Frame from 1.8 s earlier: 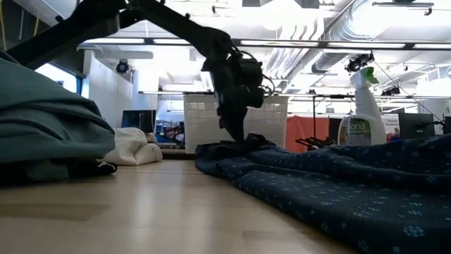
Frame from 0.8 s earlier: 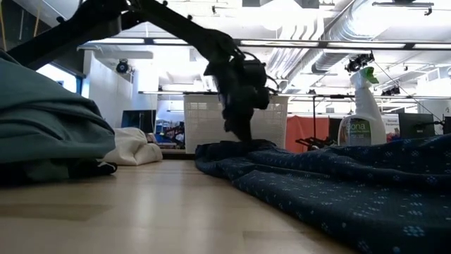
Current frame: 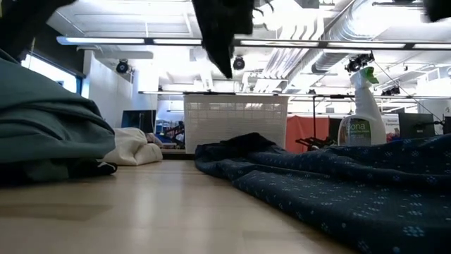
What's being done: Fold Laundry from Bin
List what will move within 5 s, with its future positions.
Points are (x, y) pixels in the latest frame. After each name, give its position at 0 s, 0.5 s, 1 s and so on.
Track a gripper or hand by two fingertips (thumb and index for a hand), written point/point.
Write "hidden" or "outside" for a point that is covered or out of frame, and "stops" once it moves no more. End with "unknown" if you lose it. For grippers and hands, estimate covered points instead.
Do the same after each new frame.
navy patterned shirt: (345, 180) (341, 182) (338, 183) (336, 183) (335, 183) (331, 183) (331, 183) (336, 183) (342, 183) stops
robot's left gripper: (229, 79)/(229, 79) (189, 54)/(189, 54) (152, 69)/(152, 69) (245, 85)/(245, 85) (236, 164)/(236, 164) (215, 109)/(215, 109) outside outside (156, 1)/(156, 1) outside outside
robot's right gripper: outside (302, 156)/(303, 158) (342, 173)/(342, 174) (395, 77)/(392, 87) (380, 4)/(380, 19) (335, 63)/(338, 71) (253, 129)/(253, 129) (262, 155)/(262, 155) (265, 113)/(265, 113) (339, 71)/(338, 74) outside

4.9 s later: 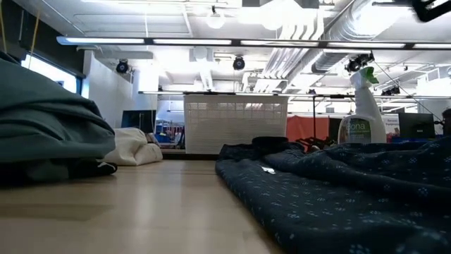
navy patterned shirt: (342, 186) (342, 186) (317, 150) (293, 114) (279, 102) (281, 129) (283, 151) (280, 154) stops
robot's left gripper: outside outside outside outside outside outside outside outside outside (177, 8)/(177, 8) (178, 7)/(178, 7)
robot's right gripper: outside outside outside outside outside (259, 62)/(259, 62) (260, 94)/(260, 94) (257, 98)/(257, 99) (262, 113)/(263, 115) (273, 103)/(273, 108) (263, 94)/(264, 95)

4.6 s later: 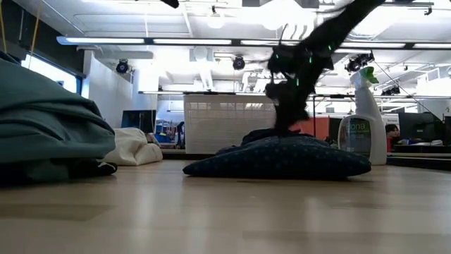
navy patterned shirt: (279, 157) (279, 157) (279, 158) (285, 158) (311, 159) (314, 159) (314, 159) (314, 160) (299, 143) (264, 106) (250, 113)
robot's left gripper: (177, 9)/(177, 9) (178, 7)/(178, 7) (178, 4)/(178, 4) (177, 1)/(177, 1) (181, 10)/(181, 10) (194, 50)/(194, 49) (266, 79)/(259, 74) (274, 162)/(267, 168) (216, 163)/(216, 163) (178, 24)/(178, 24) (193, 56)/(193, 56)
robot's right gripper: (273, 131)/(275, 132) (262, 97)/(262, 97) (255, 146)/(255, 146) (268, 111)/(268, 111) (329, 139)/(329, 139) (340, 105)/(340, 105) (377, 138)/(356, 136) (393, 186)/(372, 178) (375, 156)/(373, 156) (312, 5)/(312, 6) (313, 45)/(313, 45)

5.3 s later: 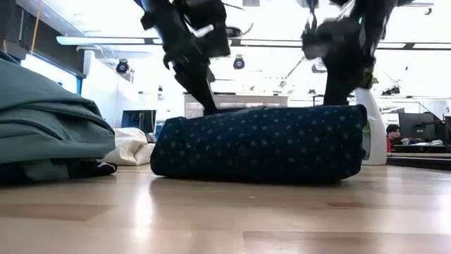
navy patterned shirt: (261, 146) (267, 146) (270, 147) (270, 149) (271, 154) (263, 155) (258, 155) (259, 154) (263, 152) (266, 151) (273, 147)
robot's left gripper: (214, 111)/(214, 111) (205, 137)/(206, 137) (232, 76)/(234, 68) (225, 158)/(226, 157) (235, 99)/(235, 99) (201, 143)/(201, 143) (228, 89)/(228, 89) (223, 153)/(223, 153) (198, 140)/(198, 140) (255, 116)/(255, 116) (272, 163)/(272, 163)
robot's right gripper: (325, 110)/(325, 110) (319, 139)/(321, 140) (292, 63)/(288, 75) (298, 160)/(298, 160) (287, 104)/(287, 104) (294, 149)/(294, 149) (271, 100)/(273, 105) (268, 146)/(275, 165) (307, 151)/(313, 175) (327, 148)/(337, 162) (309, 143)/(325, 173)

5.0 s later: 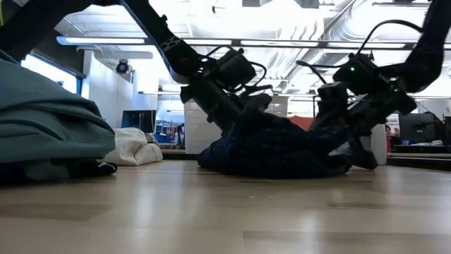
navy patterned shirt: (273, 147) (269, 150) (274, 150) (279, 150) (277, 133) (238, 85) (220, 55) (240, 65) (233, 99) (233, 120) (237, 126)
human hand on the right: outside outside outside outside outside outside outside outside outside (310, 7)/(328, 34) (331, 11)/(364, 54)
robot's left gripper: (272, 163)/(272, 163) (263, 113)/(263, 113) (215, 143)/(215, 143) (246, 160)/(246, 160) (213, 90)/(213, 90) (159, 34)/(159, 34) (145, 16)/(145, 16) (137, 18)/(137, 18) (153, 8)/(153, 8) (155, 17)/(155, 17) (157, 19)/(157, 19)
robot's right gripper: (309, 143)/(325, 173) (284, 145)/(295, 169) (286, 150)/(292, 165) (275, 139)/(288, 168) (272, 122)/(273, 126) (238, 32)/(239, 36) outside/(224, 2) (240, 30)/(240, 32) (230, 61)/(230, 63) (227, 103)/(228, 105) (235, 110)/(241, 117)

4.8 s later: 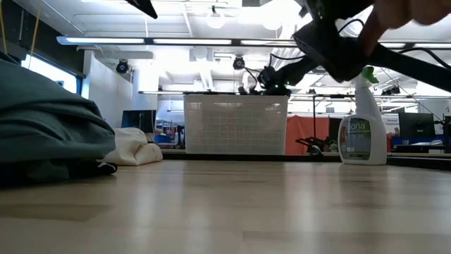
grey-green garment: (44, 121) (44, 121) (44, 121) (44, 121) (44, 121) (44, 121) (44, 121) (44, 121) (44, 121) (73, 133) (102, 145)
robot's left gripper: (157, 19)/(157, 19) (156, 20)/(156, 20) (157, 20)/(157, 20) (159, 20)/(159, 20) (159, 20)/(159, 20) (159, 25)/(159, 25) (148, 39)/(148, 39) (142, 42)/(142, 42) (85, 32)/(85, 32) (52, 95)/(52, 95) (215, 33)/(215, 33)
robot's right gripper: (234, 115)/(237, 119) (247, 98)/(254, 106) (242, 82)/(245, 84) (241, 117)/(242, 117) (249, 95)/(249, 95) (250, 120)/(250, 120) (242, 64)/(243, 64) (229, 66)/(229, 66) (266, 74)/(266, 74) (283, 66)/(283, 67) (292, 48)/(292, 48)

